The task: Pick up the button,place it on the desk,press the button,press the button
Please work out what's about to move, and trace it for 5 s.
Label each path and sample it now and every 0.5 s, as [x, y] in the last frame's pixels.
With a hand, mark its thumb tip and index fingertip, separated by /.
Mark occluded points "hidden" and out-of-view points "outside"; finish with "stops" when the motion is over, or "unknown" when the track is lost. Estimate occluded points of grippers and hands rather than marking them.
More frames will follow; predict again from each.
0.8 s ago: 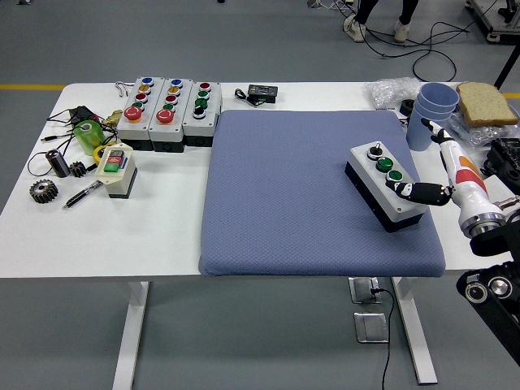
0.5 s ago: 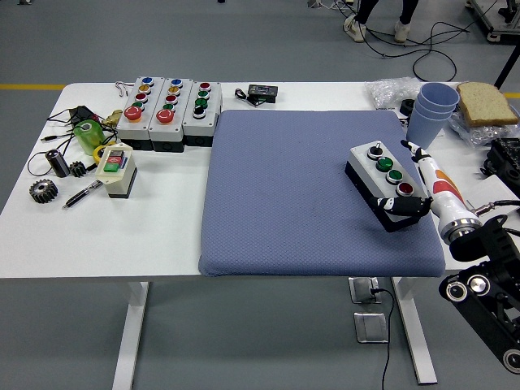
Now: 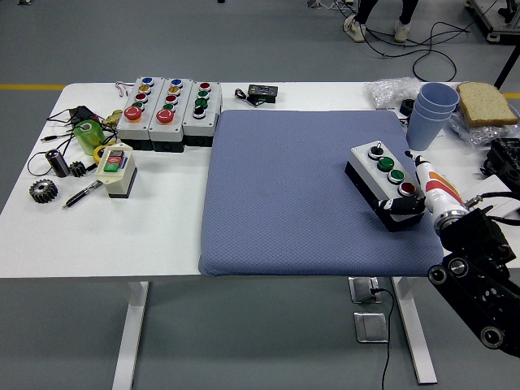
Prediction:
grey four-button control box: [387, 186] [390, 182] [387, 177] [351, 179] [307, 204] [300, 209] [304, 202] [308, 201] stops
white five-fingered robot hand: [379, 205]/[406, 153] [388, 202]/[410, 154] [390, 200]/[405, 154] [360, 204]/[363, 152] [323, 227]/[307, 175] [318, 232]/[298, 181] [326, 221]/[292, 167] [321, 206]/[294, 144] [326, 212]/[316, 166] [331, 216]/[335, 182] [340, 222]/[338, 186]

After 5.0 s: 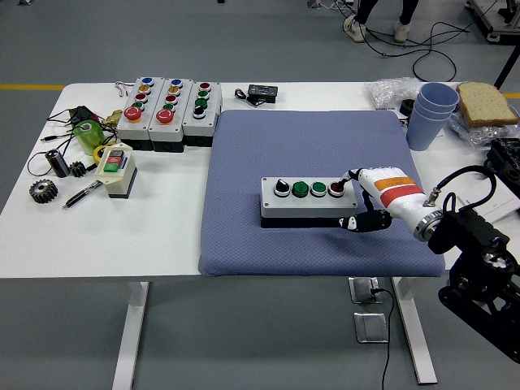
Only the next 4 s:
white five-fingered robot hand: [340, 222]/[338, 186] [322, 220]/[324, 185] [309, 218]/[314, 184] [314, 216]/[318, 184] [315, 215]/[320, 183] [344, 169]/[351, 145] [394, 148]/[395, 135] [452, 157]/[433, 135] [461, 160]/[437, 135]

